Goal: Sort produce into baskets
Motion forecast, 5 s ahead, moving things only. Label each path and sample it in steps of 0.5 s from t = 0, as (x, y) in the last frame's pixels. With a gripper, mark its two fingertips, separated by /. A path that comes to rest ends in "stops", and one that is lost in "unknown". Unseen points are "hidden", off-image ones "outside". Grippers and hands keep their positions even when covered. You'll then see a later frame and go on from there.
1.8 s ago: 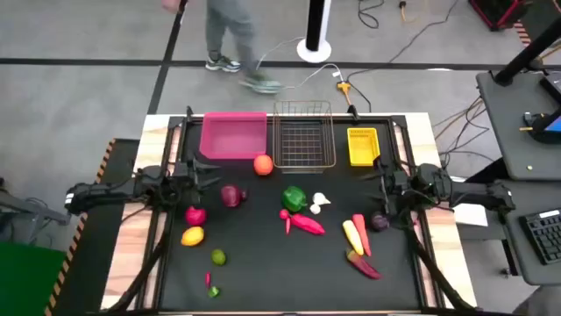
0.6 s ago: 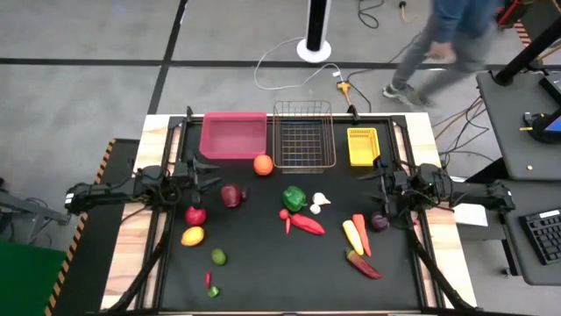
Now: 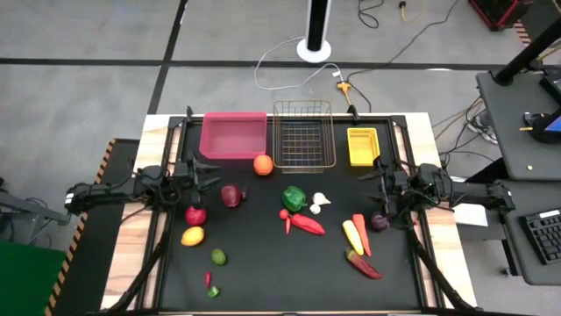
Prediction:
left gripper: (221, 167)/(221, 179) (221, 167)/(221, 179) (220, 166)/(220, 177) (219, 166)/(219, 174) (220, 171)/(219, 178) (227, 176)/(225, 186) (235, 178)/(234, 189) (238, 177)/(238, 188) stops
right gripper: (359, 178)/(361, 194) (359, 178)/(361, 194) (358, 178)/(361, 192) (359, 175)/(362, 186) (358, 169)/(360, 181) (346, 165)/(348, 179) (334, 167)/(335, 182) (319, 176)/(321, 191) (301, 183)/(303, 199) (291, 186)/(294, 203) (287, 188)/(290, 205)

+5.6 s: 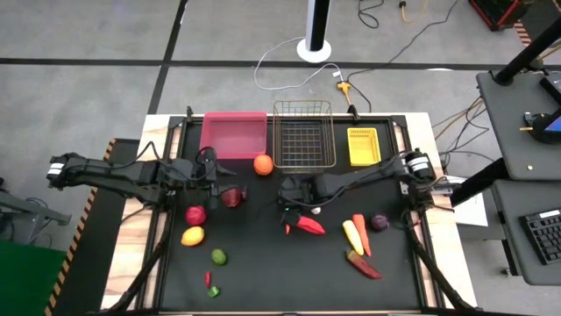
left gripper: (238, 175)/(238, 186) (238, 175)/(239, 186) (242, 181)/(243, 193) (246, 187)/(247, 200) stops

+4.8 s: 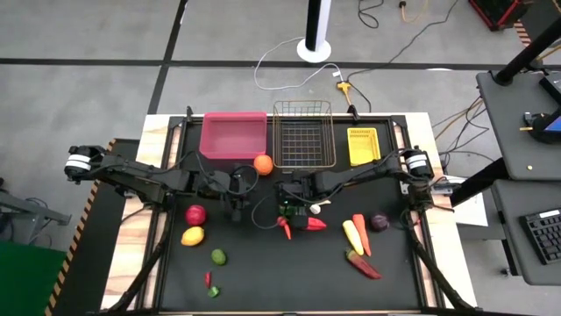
green bell pepper: (290, 203) (281, 176) (272, 150) (300, 131) (301, 134) (301, 138) (302, 141) stops
left gripper: (248, 190)/(249, 202) (248, 187)/(248, 198) (248, 183)/(247, 195) (250, 183)/(250, 195) (251, 183)/(252, 193) (252, 183)/(253, 193) (253, 183)/(254, 193) (254, 182)/(255, 193) (257, 182)/(257, 193) (264, 185)/(264, 195) (266, 184)/(265, 194)
right gripper: (288, 193)/(290, 212) (280, 167)/(281, 186) (271, 141)/(272, 160) (301, 122)/(300, 140) (302, 126)/(301, 144) (302, 129)/(301, 147) (302, 132)/(302, 151) (303, 132)/(303, 154) (302, 149)/(303, 170) (312, 189)/(313, 208) (316, 203)/(314, 223)

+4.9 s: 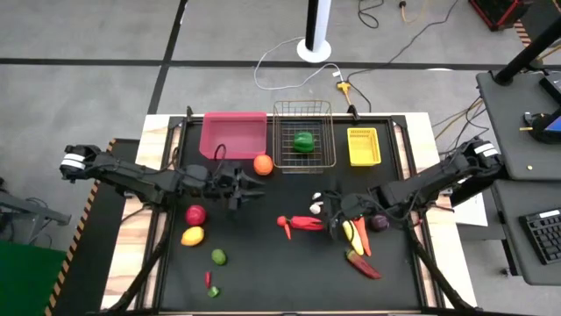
red strawberry: (281, 221) (281, 221) (281, 221) (281, 221) (281, 221) (281, 221) (281, 221) (284, 221) (290, 221) (296, 220) (295, 219)
left gripper: (266, 183)/(266, 194) (265, 192)/(263, 203) (268, 210)/(265, 221) (279, 221)/(277, 232) (285, 222)/(282, 233) (286, 219)/(283, 230) (285, 216)/(282, 228) (286, 216)/(283, 227) (291, 216)/(288, 227) stops

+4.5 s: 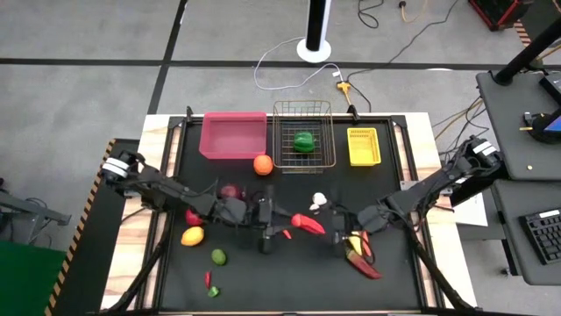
red strawberry: (296, 220) (295, 219) (294, 218) (293, 218) (292, 218) (292, 218) (291, 217) (288, 203) (273, 178) (257, 152) hidden
left gripper: (295, 216)/(293, 226) (294, 215)/(292, 225) (293, 215)/(291, 224) (293, 214)/(291, 223) (293, 214)/(291, 223) (293, 214)/(291, 223) (293, 211)/(290, 225) (283, 209)/(282, 226) (263, 192)/(263, 208) (242, 173)/(242, 188) (231, 164)/(232, 180)
right gripper: (317, 209)/(314, 231) (308, 210)/(306, 229) (299, 210)/(298, 227) (293, 211)/(293, 226) (292, 212)/(292, 224) (292, 213)/(292, 224) (291, 213)/(291, 223) (289, 199)/(289, 209) (273, 173)/(273, 183) (257, 147)/(257, 157) (251, 139)/(251, 148)

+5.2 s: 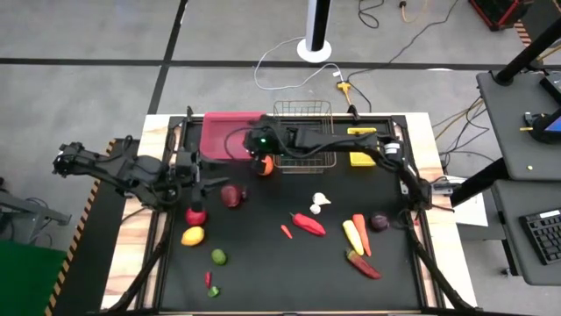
left gripper: (229, 163)/(230, 179) (228, 163)/(230, 179) (228, 163)/(230, 179) (227, 164)/(229, 180) (222, 162)/(225, 178) (220, 161)/(224, 177) (225, 167)/(228, 181) (235, 179)/(236, 193) (240, 188)/(235, 202) (240, 192)/(228, 203) (240, 192)/(226, 201)
right gripper: (250, 138)/(250, 147) (251, 138)/(251, 148) (253, 141)/(253, 150) (255, 143)/(255, 152) (256, 142)/(256, 154) (257, 141)/(256, 154) (270, 131)/(270, 145) (295, 129)/(296, 143) (313, 134)/(314, 148) (316, 137)/(317, 151) (316, 138)/(317, 152)

